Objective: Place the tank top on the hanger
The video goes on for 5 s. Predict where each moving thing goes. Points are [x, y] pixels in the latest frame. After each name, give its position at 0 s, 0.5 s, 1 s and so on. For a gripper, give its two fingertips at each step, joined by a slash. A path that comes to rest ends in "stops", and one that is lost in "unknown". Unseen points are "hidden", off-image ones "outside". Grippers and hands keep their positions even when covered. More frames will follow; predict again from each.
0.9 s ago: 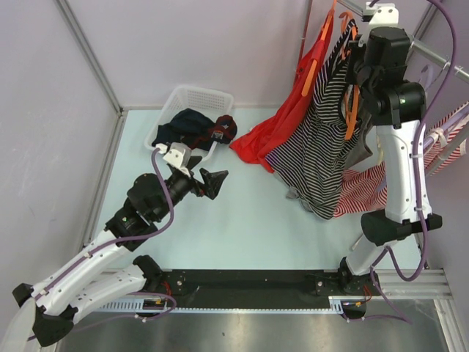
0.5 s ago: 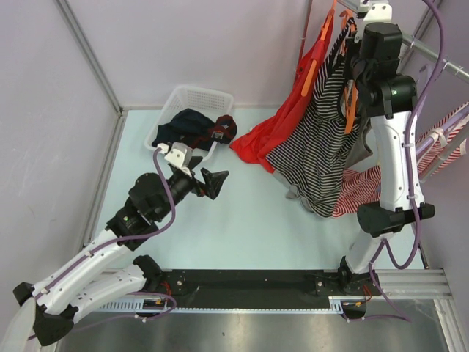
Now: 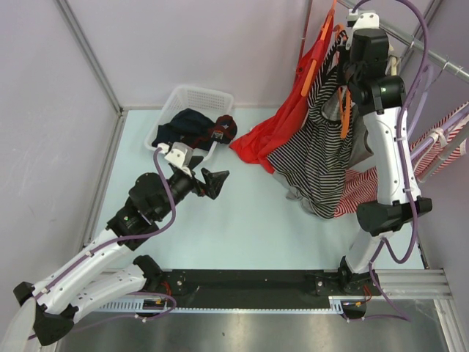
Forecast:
black-and-white striped tank top: [319, 145] [317, 148] [316, 152] [316, 152] [318, 142] [320, 133] [321, 126] [323, 128] [322, 130] [320, 138] [321, 137]
orange hanger: [344, 85] [340, 89] [338, 101] [335, 100] [338, 88] [342, 76] [345, 67] [349, 67] [342, 66] [338, 70] [342, 69]
orange hanger: [318, 51] [317, 51] [317, 51] [312, 49] stops
robot's right gripper: [347, 68]/[349, 68] [343, 73]/[344, 73] [340, 86]/[342, 86] [338, 85]/[340, 84] [352, 72]/[354, 72] [348, 50]/[350, 50] [353, 46]/[355, 46] [356, 48]/[357, 48] [347, 50]/[349, 50] [331, 53]/[352, 57] [336, 57]/[368, 63]

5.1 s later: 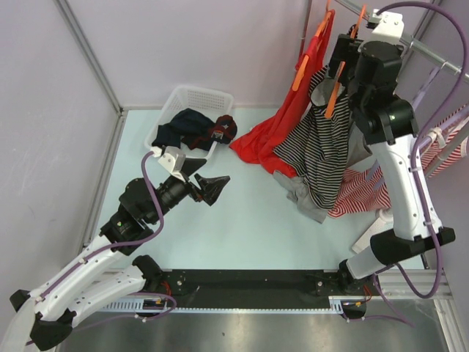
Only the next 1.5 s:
robot's left gripper: [206, 160]/[228, 175] [200, 157]/[225, 170] [185, 162]/[211, 172] [177, 174]/[203, 181]
robot's right gripper: [337, 58]/[370, 64] [294, 99]/[327, 91] [249, 173]/[271, 156] [273, 187]/[294, 174]

